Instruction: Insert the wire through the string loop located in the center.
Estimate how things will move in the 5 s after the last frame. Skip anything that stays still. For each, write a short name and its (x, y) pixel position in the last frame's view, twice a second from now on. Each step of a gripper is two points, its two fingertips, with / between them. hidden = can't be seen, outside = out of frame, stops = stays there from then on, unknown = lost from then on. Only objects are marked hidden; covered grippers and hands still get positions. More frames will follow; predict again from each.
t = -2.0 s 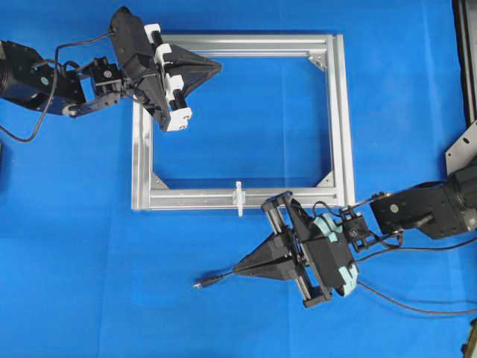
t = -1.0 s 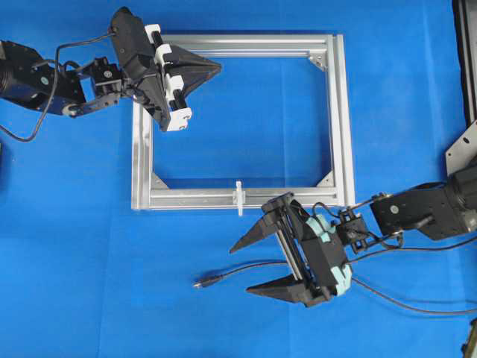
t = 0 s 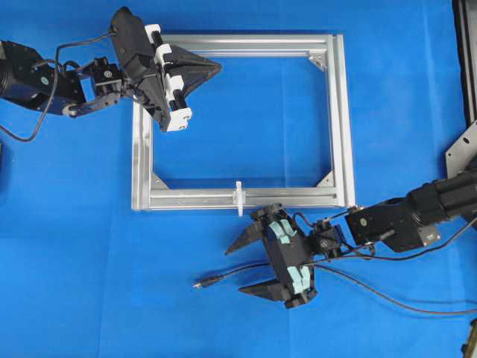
black wire with plug: (337, 280) (337, 279) (336, 279) (338, 278) (338, 278) (338, 278) (338, 278) (340, 277) (350, 270) (370, 252) (370, 240)
robot's right gripper: (239, 295)/(227, 256) (236, 274)/(235, 273) (235, 274)/(235, 273) (241, 271)/(240, 269) (241, 270)/(240, 269) (241, 271)/(241, 269) (241, 271)/(240, 269) (241, 271)/(240, 269) (261, 264)/(261, 263) (302, 243)/(302, 242) (298, 228)/(298, 226)

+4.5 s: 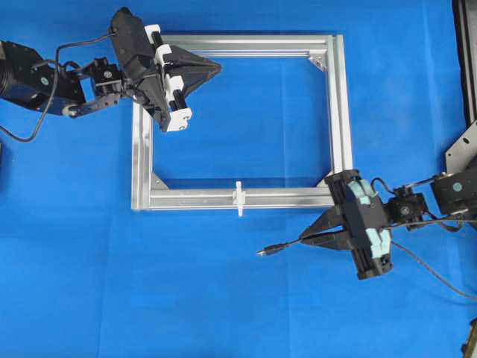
black wire with plug: (371, 251) (370, 240) (368, 220) (368, 219) (368, 219) (368, 219) (368, 219) (365, 220) (349, 225) (341, 227) (341, 227)
robot's right gripper: (302, 243)/(302, 242) (298, 226)/(297, 225) (293, 197)/(292, 196) (293, 197)/(293, 195) (293, 197)/(293, 196) (293, 197)/(293, 195) (293, 196)/(293, 195) (292, 197)/(292, 195) (262, 200)/(262, 199) (247, 201)/(247, 200) (247, 201)/(247, 200)

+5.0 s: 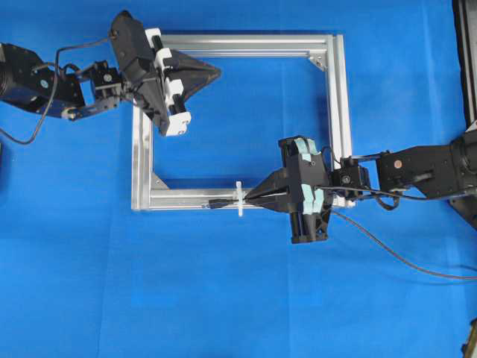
robot's left gripper: (220, 73)/(221, 76) (225, 147)/(225, 151) (219, 210)/(219, 214) (223, 202)/(222, 211) (225, 181)/(221, 233) (225, 182)/(221, 233) (226, 175)/(225, 224) (225, 176)/(224, 224) (225, 176)/(224, 224) (225, 176)/(223, 224) (220, 199)/(220, 208)

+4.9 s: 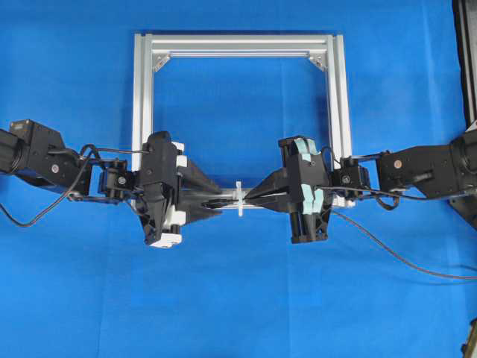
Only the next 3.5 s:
black wire with plug: (341, 227) (341, 227) (341, 227) (332, 229) (309, 232) (294, 233) stops
robot's left gripper: (221, 192)/(220, 214) (221, 200)/(220, 207) (220, 200)/(220, 207) (207, 198)/(207, 205) (151, 187)/(151, 194) (123, 184)/(122, 191) (122, 182)/(121, 193) (124, 164)/(120, 209)
robot's right gripper: (247, 201)/(247, 200) (247, 201)/(247, 199) (249, 225)/(247, 176) stops

